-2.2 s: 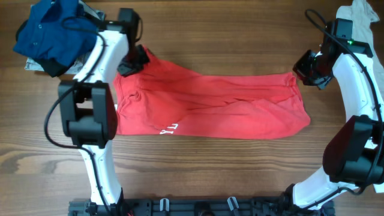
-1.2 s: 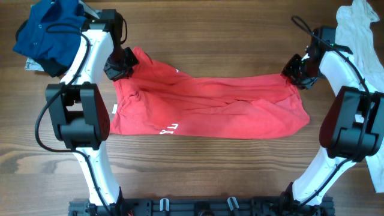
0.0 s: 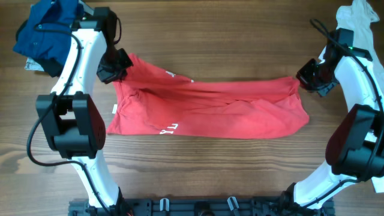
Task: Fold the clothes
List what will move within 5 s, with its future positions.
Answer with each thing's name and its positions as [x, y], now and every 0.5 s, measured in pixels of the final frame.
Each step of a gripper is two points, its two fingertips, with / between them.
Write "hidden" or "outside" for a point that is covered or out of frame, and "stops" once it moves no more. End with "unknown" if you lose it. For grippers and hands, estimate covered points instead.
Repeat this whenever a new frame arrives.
robot's left gripper: [123, 80]/[123, 80] [117, 94]/[117, 94] [106, 103]/[129, 94] [115, 97]/[140, 88] [115, 96]/[140, 88] [115, 96]/[140, 87] [115, 95]/[140, 86] [115, 95]/[141, 86] [115, 95]/[141, 86] [139, 86]/[154, 81] [159, 107]/[159, 107]
robot's right gripper: [301, 85]/[302, 85] [302, 90]/[302, 90] [289, 78]/[301, 87] [273, 82]/[284, 90] [278, 87]/[278, 87] [285, 80]/[294, 86] [274, 87]/[280, 90] [286, 84]/[287, 84] [300, 104]/[302, 106] [279, 91]/[288, 96] [273, 110]/[273, 111]

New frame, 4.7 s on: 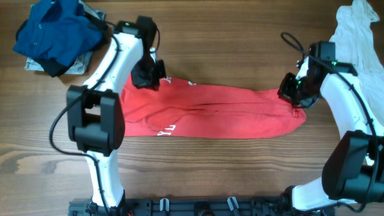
red t-shirt: [202, 110] [195, 113] [178, 120] [166, 121] [163, 122] [161, 122] [184, 120] [180, 120] stops
robot's left gripper: [158, 89]/[158, 89] [153, 112]/[153, 112] [137, 121]/[137, 121] [92, 127]/[116, 108] stops
robot's right gripper: [281, 96]/[281, 96] [273, 111]/[273, 111] [275, 108]/[275, 108] [272, 84]/[295, 99] [261, 102]/[277, 115] [244, 113]/[247, 116] [283, 105]/[283, 105] [260, 102]/[260, 102] [221, 111]/[231, 113] [226, 97]/[240, 100] [224, 125]/[226, 125]

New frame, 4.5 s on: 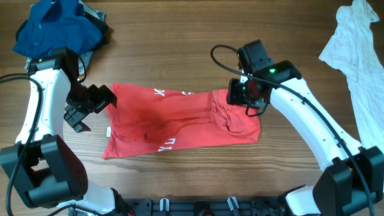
red t-shirt: [179, 119] [179, 119] [178, 119] [177, 120] [175, 120] [177, 120] [183, 120] [189, 120] [197, 119] [202, 118] [201, 118]
robot's right gripper: [228, 100]/[240, 102] [224, 125]/[225, 125] [216, 123]/[216, 123] [208, 109]/[208, 109] [210, 118]/[216, 119] [220, 103]/[238, 107] [247, 109]/[264, 117] [231, 122]/[231, 122] [274, 118]/[275, 118] [252, 120]/[252, 120] [262, 106]/[263, 106]

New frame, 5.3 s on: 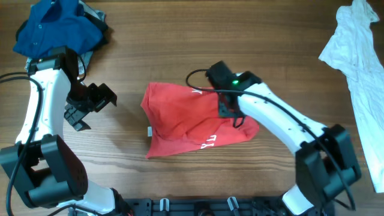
red t-shirt: [197, 118] [195, 118] [194, 118] [194, 118] [194, 118] [194, 118] [194, 118] [195, 118] [173, 116] [159, 110] [167, 113]
robot's left gripper: [92, 127]/[115, 107] [92, 128]/[115, 107] [92, 129]/[116, 108] [92, 129]/[116, 108] [98, 120]/[122, 101] [123, 125]/[143, 109] [138, 131]/[155, 114] [162, 125]/[172, 117] [145, 120]/[145, 120] [139, 97]/[139, 97] [182, 114]/[189, 113]
robot's right gripper: [235, 111]/[237, 111] [219, 84]/[225, 85] [205, 102]/[207, 102] [215, 126]/[220, 127] [212, 117]/[239, 122] [214, 118]/[242, 122] [213, 116]/[241, 119] [213, 116]/[241, 120] [217, 117]/[245, 121] [246, 103]/[274, 113] [242, 112]/[269, 122]

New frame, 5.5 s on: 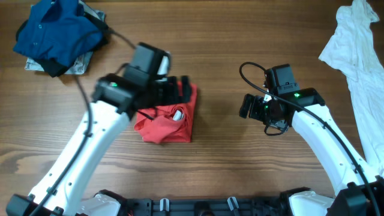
red t-shirt: [167, 113] [167, 113] [168, 113] [173, 116] [173, 116] [173, 115] [174, 115] [177, 117] [178, 118] [177, 119] [181, 115]
robot's left gripper: [164, 96]/[194, 93] [141, 112]/[159, 99] [167, 97]/[167, 97] [195, 94]/[198, 93] [193, 83]/[210, 78] [156, 127]/[181, 121] [177, 130]/[177, 130] [203, 134]/[211, 134] [127, 113]/[153, 95] [100, 125]/[123, 102] [100, 126]/[122, 103]
robot's right gripper: [241, 111]/[268, 121] [240, 110]/[266, 119] [240, 110]/[266, 119] [240, 110]/[266, 119] [240, 111]/[266, 120] [239, 112]/[266, 122] [239, 112]/[266, 122] [239, 111]/[266, 120] [197, 113]/[217, 110] [186, 116]/[197, 113] [194, 107]/[194, 107]

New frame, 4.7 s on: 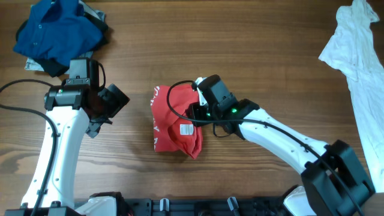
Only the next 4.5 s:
red t-shirt: [177, 119] [183, 112] [188, 106] [188, 106] [188, 106] [191, 109] [194, 113] [194, 113] [194, 113] [211, 108]
robot's right gripper: [187, 113]/[195, 111] [196, 97]/[196, 97] [215, 88]/[216, 88] [191, 116]/[209, 118] [189, 131]/[202, 134] [198, 135]/[198, 135] [214, 146]/[217, 147] [208, 110]/[220, 111] [202, 111]/[211, 111] [218, 104]/[219, 104]

